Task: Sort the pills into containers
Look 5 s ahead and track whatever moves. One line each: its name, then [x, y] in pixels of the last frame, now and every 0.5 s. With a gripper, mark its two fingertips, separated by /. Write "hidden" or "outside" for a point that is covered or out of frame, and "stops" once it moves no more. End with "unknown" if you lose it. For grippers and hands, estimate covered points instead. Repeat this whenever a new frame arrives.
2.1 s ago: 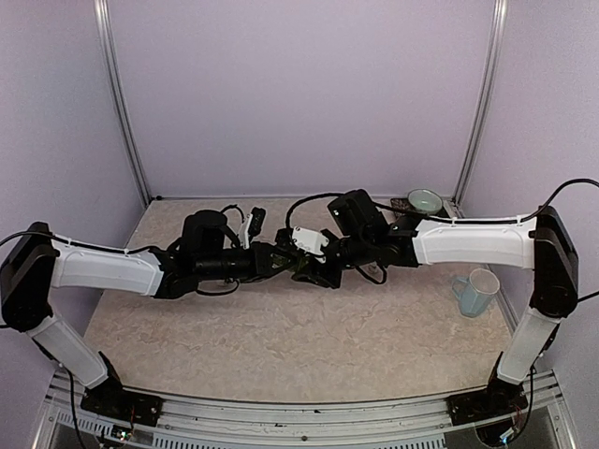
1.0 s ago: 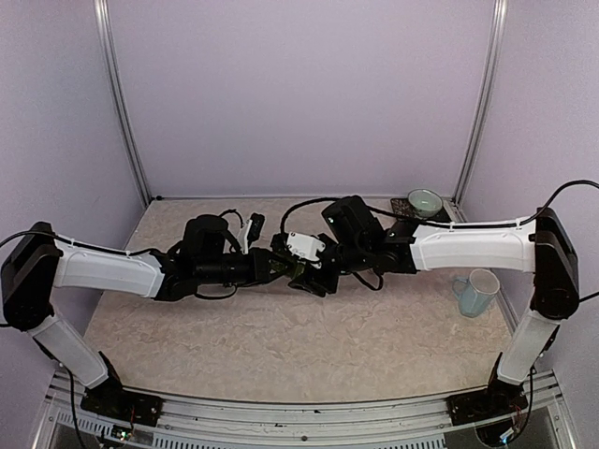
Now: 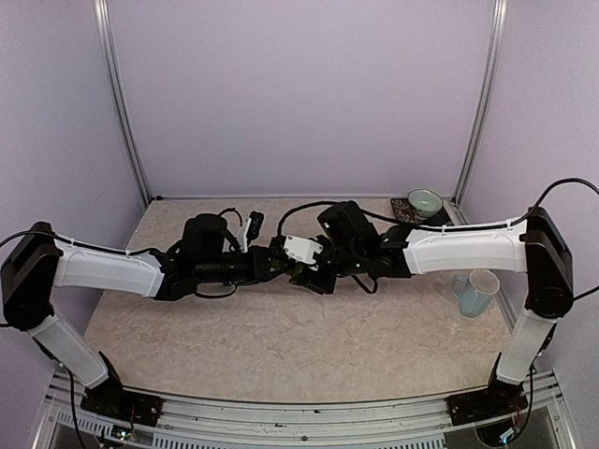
green single pill compartment: [295, 269] [295, 268] [295, 268] [292, 276] [289, 284] [289, 284] [289, 282] [289, 280] [290, 277] [291, 275] [292, 273]
robot's left gripper: [286, 267]/[292, 265] [286, 265]/[292, 264] [283, 264]/[290, 263] [284, 262]/[290, 261] [274, 278]/[281, 278] [275, 278]/[282, 277] [278, 277]/[284, 275] [278, 276]/[285, 275] [279, 273]/[285, 272] stops
robot's right gripper: [292, 281]/[298, 259] [293, 280]/[297, 263] [292, 280]/[296, 264] [294, 277]/[297, 262] [298, 271]/[305, 244] [288, 298]/[299, 257] [284, 297]/[298, 258] [283, 289]/[296, 254] [284, 286]/[295, 257] [287, 284]/[297, 258] [289, 282]/[298, 257]

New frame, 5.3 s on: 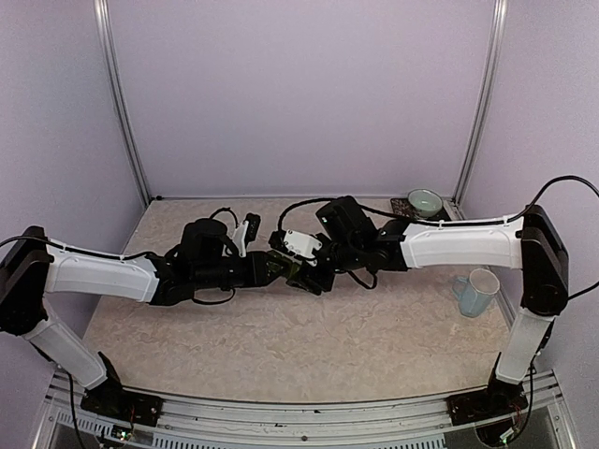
green two-compartment pill box: [278, 262] [277, 266] [276, 272] [273, 271] [270, 267] [268, 267] stops
robot's right gripper: [290, 282]/[299, 257] [293, 277]/[301, 255] [290, 284]/[299, 256] [291, 284]/[299, 259] [292, 288]/[298, 265] [291, 289]/[295, 272] [288, 283]/[291, 272] [287, 279]/[288, 276] [287, 279]/[288, 275] [285, 280]/[288, 268] [285, 285]/[290, 270]

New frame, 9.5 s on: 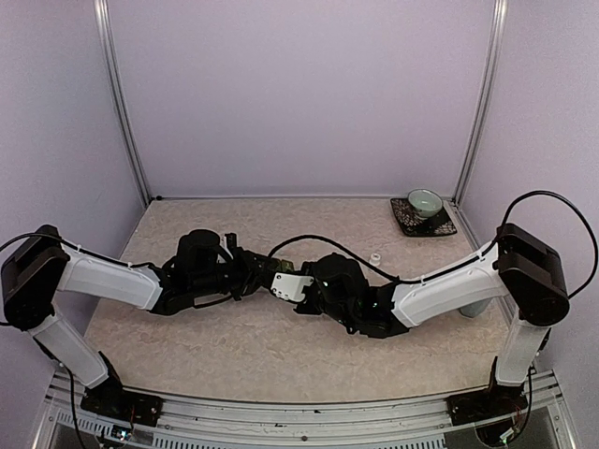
green two-compartment pill box: [269, 265] [270, 266] [271, 266] [275, 266] [278, 268] [279, 273] [277, 276] [273, 280] stops
green single pill compartment: [286, 268] [288, 270] [289, 271] [293, 272] [296, 281] [298, 300] [291, 307] [285, 306] stops
robot's left gripper: [273, 271]/[277, 264] [275, 271]/[279, 264] [279, 273]/[283, 266] [281, 275]/[285, 268] [283, 277]/[289, 272] [281, 284]/[288, 280] [280, 280]/[287, 277] [275, 286]/[281, 283] [278, 291]/[280, 289] stops
robot's right gripper: [291, 273]/[291, 272] [289, 279]/[293, 266] [290, 284]/[298, 263] [289, 280]/[293, 265] [293, 282]/[296, 267] [293, 290]/[296, 272] [294, 302]/[299, 271] [306, 301]/[315, 265] [316, 304]/[327, 268] [319, 308]/[328, 271] [304, 308]/[314, 267]

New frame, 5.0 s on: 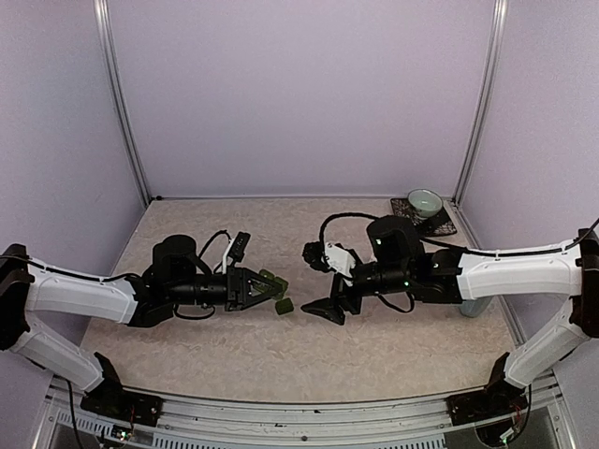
green two-compartment pill box: [273, 283] [251, 287] [243, 289] [240, 295] [240, 301] [239, 308] [240, 310] [242, 309] [245, 308] [238, 307] [237, 315]
green single pill compartment: [285, 306] [285, 306] [285, 306] [285, 306] [285, 306] [285, 306] [285, 307] [275, 319] stops
robot's left gripper: [277, 291]/[280, 288] [254, 294]/[258, 290] [245, 296]/[249, 292] [244, 301]/[248, 296] [245, 305]/[249, 300] [244, 315]/[249, 309] [244, 316]/[249, 310] [248, 314]/[252, 308] [251, 314]/[255, 309] [244, 313]/[248, 307] [242, 320]/[247, 314]
robot's right gripper: [304, 308]/[314, 267] [298, 307]/[311, 272] [291, 305]/[304, 274] [291, 308]/[304, 277] [293, 307]/[307, 276] [283, 304]/[294, 276] [283, 297]/[293, 278] [277, 329]/[281, 301] [267, 315]/[273, 285] [270, 321]/[277, 298] [269, 323]/[275, 302]

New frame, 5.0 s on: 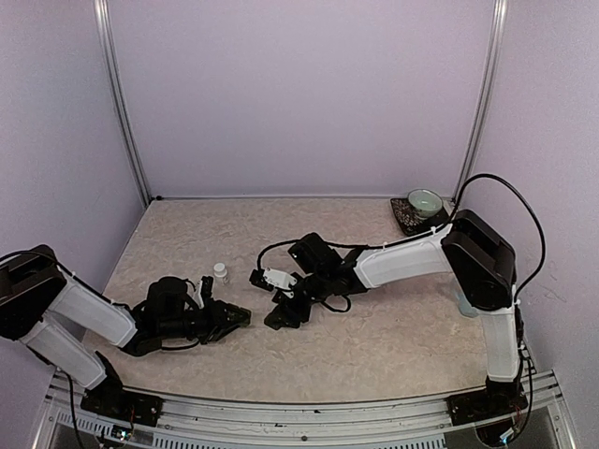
green single pill compartment: [273, 320] [272, 319] [272, 317] [272, 317] [273, 317] [273, 317] [278, 307] [284, 295] [282, 290] [284, 287] [285, 285]
robot's left gripper: [242, 320]/[247, 315] [244, 327]/[249, 321] [243, 330]/[253, 319] [233, 325]/[252, 308] [220, 322]/[243, 307] [211, 319]/[234, 303] [208, 321]/[232, 305] [214, 296]/[234, 281] [264, 277]/[280, 270] [281, 287]/[289, 284] [283, 285]/[288, 284]
robot's right gripper: [269, 323]/[275, 303] [272, 326]/[277, 309] [274, 324]/[278, 310] [275, 325]/[279, 310] [272, 320]/[276, 305] [269, 321]/[273, 306] [272, 321]/[273, 314] [282, 307]/[283, 297] [282, 297]/[283, 286] [282, 292]/[284, 280] [282, 295]/[286, 273]

